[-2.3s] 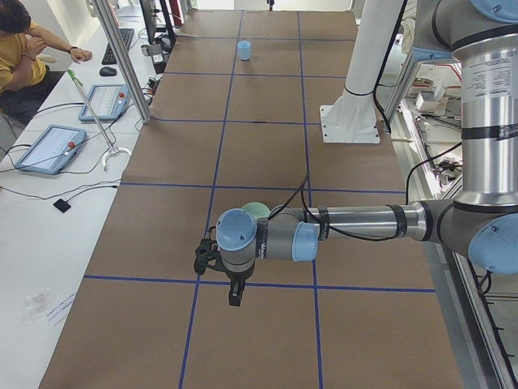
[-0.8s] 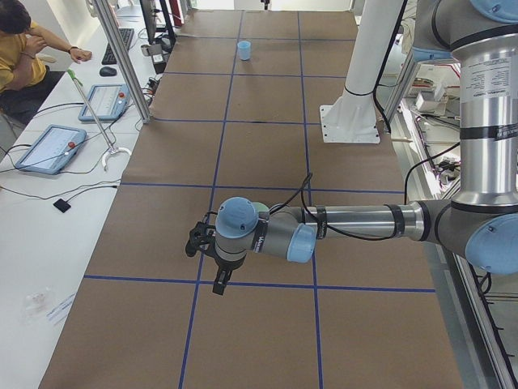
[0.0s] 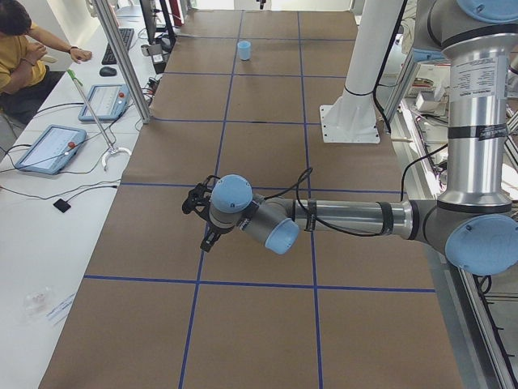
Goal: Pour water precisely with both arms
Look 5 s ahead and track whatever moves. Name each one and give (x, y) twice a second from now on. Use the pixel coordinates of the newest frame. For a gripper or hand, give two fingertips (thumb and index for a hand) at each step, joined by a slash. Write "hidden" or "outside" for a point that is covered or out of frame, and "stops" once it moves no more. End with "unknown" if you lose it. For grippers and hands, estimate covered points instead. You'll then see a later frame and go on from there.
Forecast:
pale green bowl: (255, 216) (255, 216) (255, 216) (255, 216) (255, 216) (252, 192) (248, 157) (250, 125) (254, 111) (255, 113) (256, 115)
hand on the left: (36, 43)/(45, 49) (32, 39)/(40, 43) (29, 36)/(35, 37) (26, 32)/(30, 32) (26, 33)/(31, 33) (26, 35)/(33, 36) stops
hand on the right: (80, 62)/(87, 60) (80, 62)/(87, 60) (80, 62)/(87, 60) (80, 62)/(88, 60) (82, 62)/(89, 59) (82, 60)/(89, 57) (82, 57)/(87, 54) (82, 56)/(87, 52) stops
robot's left gripper: (209, 244)/(225, 221) (222, 242)/(233, 219) (236, 240)/(244, 219) (246, 241)/(254, 221) (251, 236)/(255, 227) (253, 220)/(254, 219) (247, 177)/(247, 176) (247, 133)/(247, 132) (251, 118)/(251, 118) (253, 123)/(253, 123) (252, 127)/(254, 122)

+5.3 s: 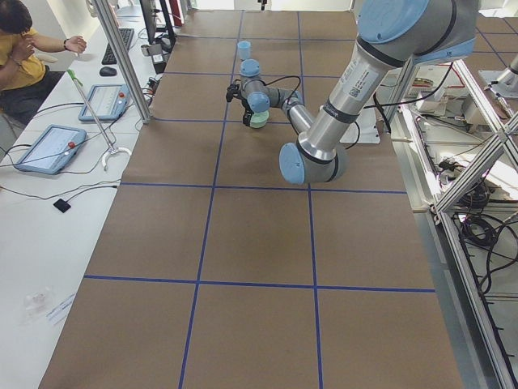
robot's left gripper: (248, 126)/(252, 116) (233, 122)/(238, 107) (216, 153)/(227, 138) (201, 208)/(217, 190) (212, 266)/(227, 240) (214, 276)/(229, 249) stops
robot's right gripper: (263, 10)/(259, 3) (262, 10)/(259, 3) (259, 9)/(258, 3) (258, 16)/(257, 10) (254, 28)/(255, 21) (254, 42)/(258, 33) (252, 49)/(259, 40) (249, 52)/(257, 44) (245, 55)/(253, 48) (244, 57)/(252, 49) (242, 59)/(250, 51)

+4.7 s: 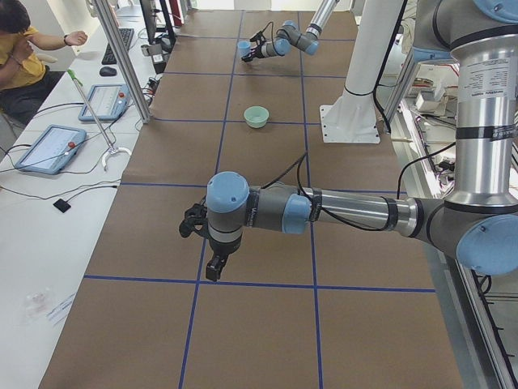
light blue cup: (244, 50) (244, 50) (244, 49) (242, 47) (240, 45) (238, 45) (237, 48) (235, 50) (244, 65) (255, 75) (265, 85)
hand on the left: (23, 38)/(28, 37) (25, 38)/(32, 36) (23, 39)/(29, 37) (22, 51)/(26, 52) (23, 73)/(25, 75) (19, 67)/(22, 69) (15, 47)/(18, 49) (10, 28)/(15, 29) (7, 20)/(3, 16) (6, 18)/(2, 13) (6, 17)/(2, 12)
hand on the right: (81, 45)/(87, 41) (80, 44)/(86, 39) (80, 44)/(86, 39) (58, 52)/(63, 52) (20, 67)/(24, 74) (19, 75)/(23, 82) (36, 78)/(39, 83) (52, 82)/(56, 83) stops
robot's left gripper: (217, 276)/(231, 249) (216, 276)/(231, 249) (216, 276)/(231, 249) (216, 276)/(231, 249) (216, 276)/(231, 249) (220, 281)/(233, 253) (230, 284)/(238, 255) stops
robot's right gripper: (243, 59)/(251, 51) (241, 59)/(250, 50) (240, 55)/(249, 47) (239, 53)/(246, 46) (237, 49)/(244, 43) (234, 49)/(240, 42) (230, 52)/(235, 45) (231, 59)/(234, 52) (242, 72)/(239, 65) (260, 86)/(252, 79) (270, 95)/(259, 89)

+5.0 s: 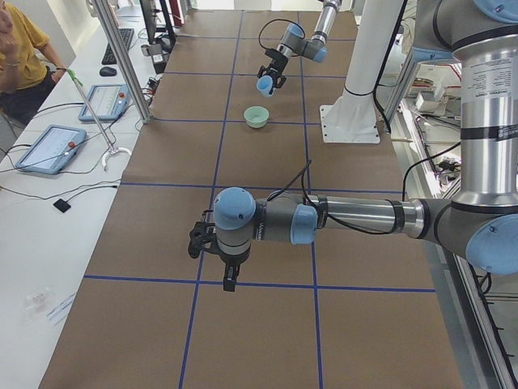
light blue cup: (265, 85) (262, 91) (260, 93) stops
hand on the left: (6, 17)/(2, 11) (9, 28)/(12, 26) (10, 33)/(15, 32) (10, 35)/(15, 34) (16, 30)/(22, 27) (17, 32)/(23, 29) (18, 33)/(24, 31) (23, 48)/(28, 48) (32, 75)/(35, 77) (41, 101)/(43, 106) (43, 105)/(44, 110)
robot's left gripper: (231, 285)/(238, 255) (233, 287)/(239, 257) (234, 290)/(239, 260) (237, 293)/(242, 262) (240, 295)/(244, 264) (240, 295)/(244, 265) stops

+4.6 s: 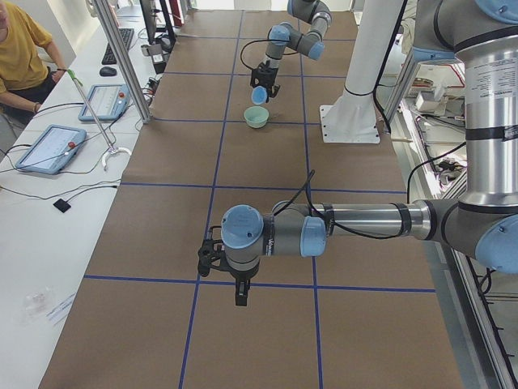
light blue cup: (260, 95) (257, 92) (254, 89) (242, 77) (233, 66) (234, 59) (235, 52) (236, 46) (238, 43) (240, 44) (241, 47)
hand on the left: (43, 105)/(44, 111) (43, 104)/(45, 110) (43, 104)/(45, 110) (39, 111)/(40, 117) (36, 115)/(37, 122) (39, 113)/(40, 120) (41, 111)/(42, 118) (43, 109)/(45, 115) (44, 107)/(46, 113) (44, 104)/(45, 110) (42, 101)/(43, 107)
hand on the right: (52, 81)/(55, 84) (52, 81)/(55, 84) (49, 81)/(53, 85) (28, 84)/(32, 90) (12, 86)/(15, 93) (9, 83)/(9, 88) (6, 79)/(4, 84) (4, 74)/(0, 78) (2, 64)/(0, 68) (13, 73)/(12, 79) (31, 94)/(30, 102)
robot's left gripper: (243, 298)/(246, 267) (243, 298)/(246, 267) (243, 298)/(246, 267) (242, 294)/(246, 263) (241, 292)/(245, 261) (241, 290)/(245, 259) stops
robot's right gripper: (267, 103)/(256, 97) (265, 103)/(254, 97) (260, 100)/(250, 94) (245, 88)/(238, 82) (232, 75)/(229, 68) (229, 66)/(228, 58) (230, 55)/(231, 48) (232, 53)/(234, 47) (235, 50)/(237, 43) (235, 48)/(237, 42) (237, 53)/(239, 46)

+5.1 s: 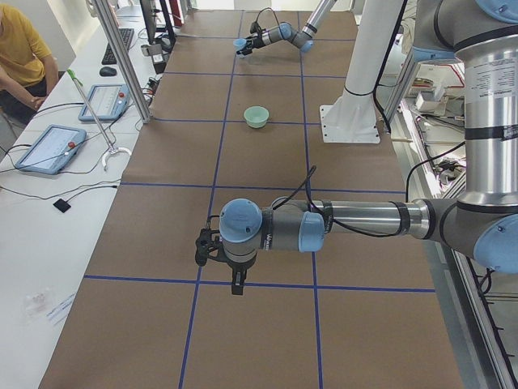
hand on the right: (35, 99)/(34, 108) (15, 85)/(13, 90) (6, 78)/(4, 82) (13, 82)/(13, 90) (14, 81)/(15, 89) (9, 74)/(9, 82) (5, 68)/(3, 74) (4, 70)/(0, 76) (5, 76)/(0, 81) stops
robot's left gripper: (239, 287)/(243, 256) (239, 286)/(243, 256) (238, 287)/(243, 256) (238, 286)/(242, 256) (238, 286)/(242, 255) (237, 286)/(242, 255) (237, 284)/(242, 254) (228, 268)/(232, 238) (212, 231)/(216, 205) (208, 191)/(213, 169) (212, 162)/(217, 143)
robot's right gripper: (238, 53)/(239, 46) (239, 55)/(241, 45) (237, 51)/(239, 41) (236, 45)/(238, 36) (234, 46)/(235, 37) (231, 42)/(230, 34) (228, 29)/(227, 22) (234, 20)/(231, 13) (243, 12)/(240, 5) (256, 9)/(251, 2) (260, 8)/(256, 2)

